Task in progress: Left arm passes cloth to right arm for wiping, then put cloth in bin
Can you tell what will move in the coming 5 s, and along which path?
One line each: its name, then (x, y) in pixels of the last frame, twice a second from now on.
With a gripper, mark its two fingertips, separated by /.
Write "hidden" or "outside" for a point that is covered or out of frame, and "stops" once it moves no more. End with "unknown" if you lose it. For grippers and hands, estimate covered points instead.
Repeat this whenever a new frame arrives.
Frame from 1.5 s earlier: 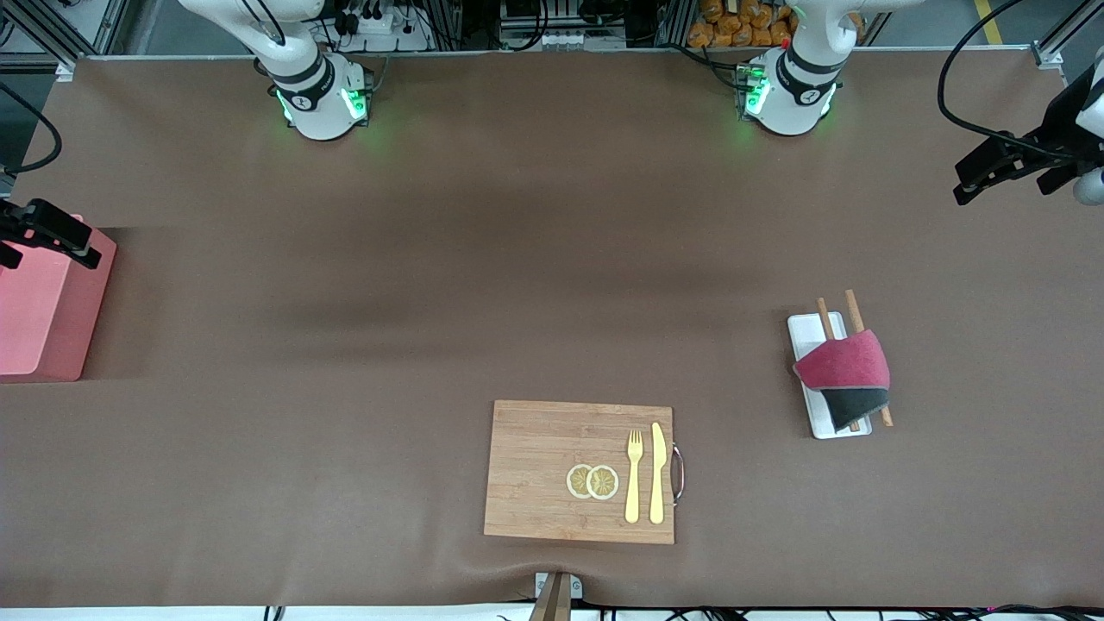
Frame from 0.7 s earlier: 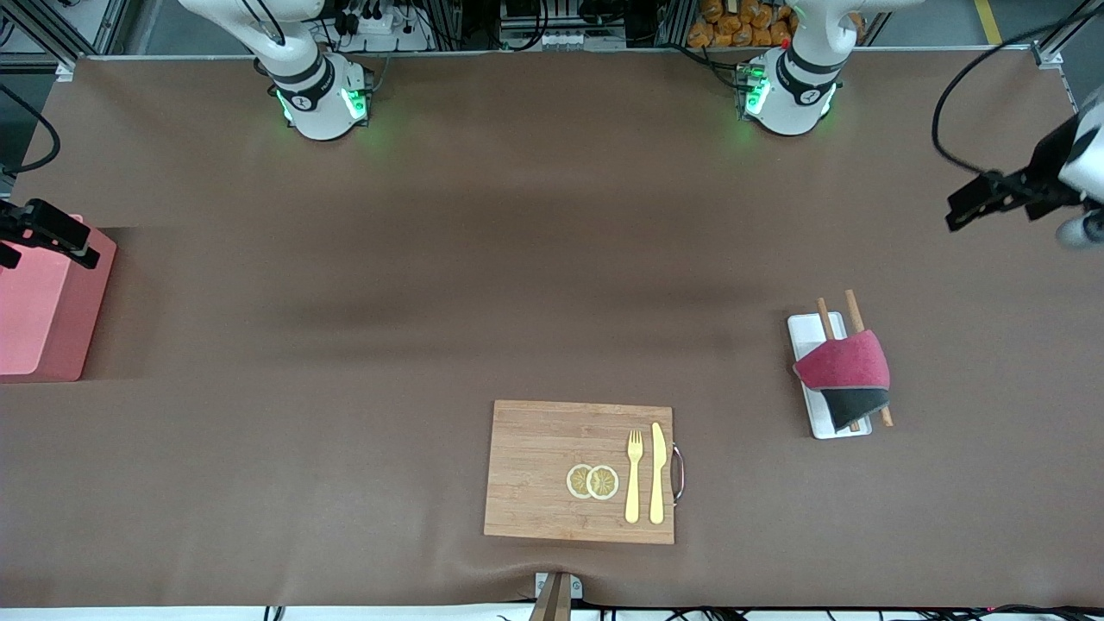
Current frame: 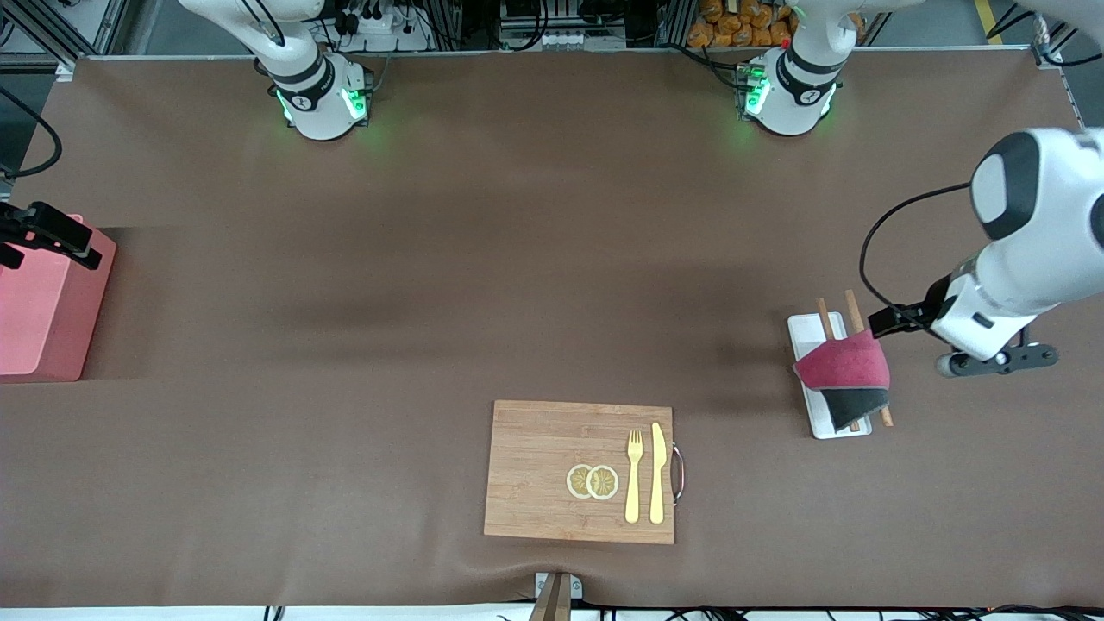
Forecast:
pink and grey cloth: (847, 374) (847, 374) (847, 374) (848, 375) (849, 376) (838, 371) (735, 337) (571, 302) (422, 315) (411, 307) (400, 298)
robot's left gripper: (877, 333)/(935, 326) (850, 339)/(900, 333) (853, 344)/(892, 338) (855, 345)/(875, 342) (865, 346)/(867, 345) (852, 343)/(854, 343) (733, 303)/(735, 302) (556, 272)/(558, 271) (413, 284)/(414, 283) (378, 272)/(379, 271) (376, 277)/(377, 276)
robot's right gripper: (24, 263)/(95, 263) (27, 265)/(98, 265) (31, 267)/(101, 268) (36, 267)/(106, 267) (37, 267)/(106, 267) (33, 267)/(103, 268) (85, 245)/(142, 259) (196, 223)/(234, 260) (292, 238)/(316, 289) (334, 277)/(355, 327) (379, 271)/(396, 314)

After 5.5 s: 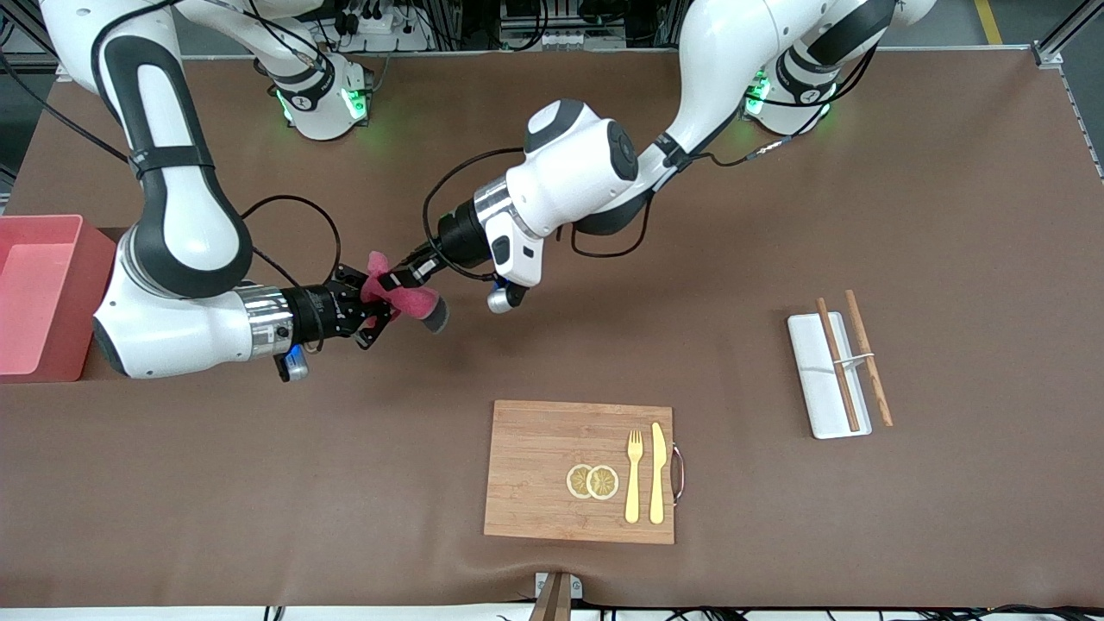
pink and grey cloth: (404, 297) (414, 328) (412, 370) (306, 381) (167, 395) (95, 412) (202, 413) (358, 390) (406, 376) (271, 380) (90, 343)
robot's left gripper: (381, 284)/(382, 283) (420, 292)/(434, 276) (568, 316)/(604, 278) (732, 312)/(783, 284) (846, 303)/(906, 283) (921, 264)/(995, 257) (935, 237)/(1009, 231) (943, 225)/(1017, 217) (937, 226)/(1011, 218) stops
robot's right gripper: (406, 293)/(407, 296) (398, 330)/(399, 331) (398, 376)/(399, 377) (286, 398)/(288, 398) (140, 403)/(141, 403) (60, 423)/(62, 423) (197, 421)/(199, 421) (362, 394)/(364, 395) (399, 375)/(401, 376) (271, 388)/(272, 389) (66, 349)/(68, 348)

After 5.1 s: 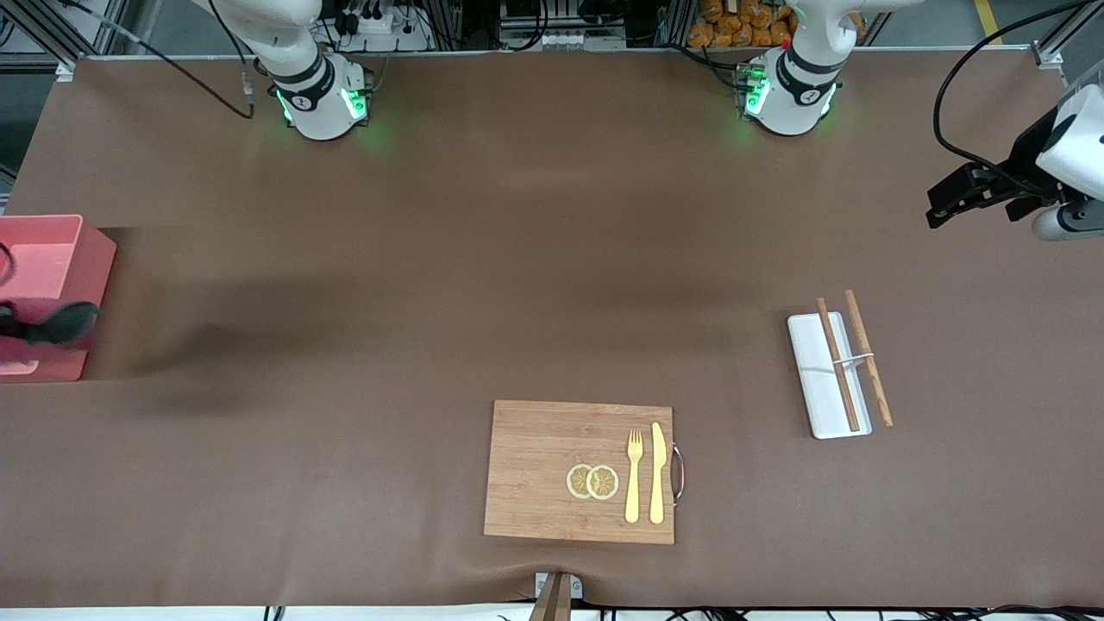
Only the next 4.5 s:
robot's right gripper: (23, 333)/(25, 332) outside outside outside outside outside/(64, 323) (129, 320)/(190, 327) (62, 261)/(125, 269) (41, 236)/(106, 242) (38, 243)/(105, 248)

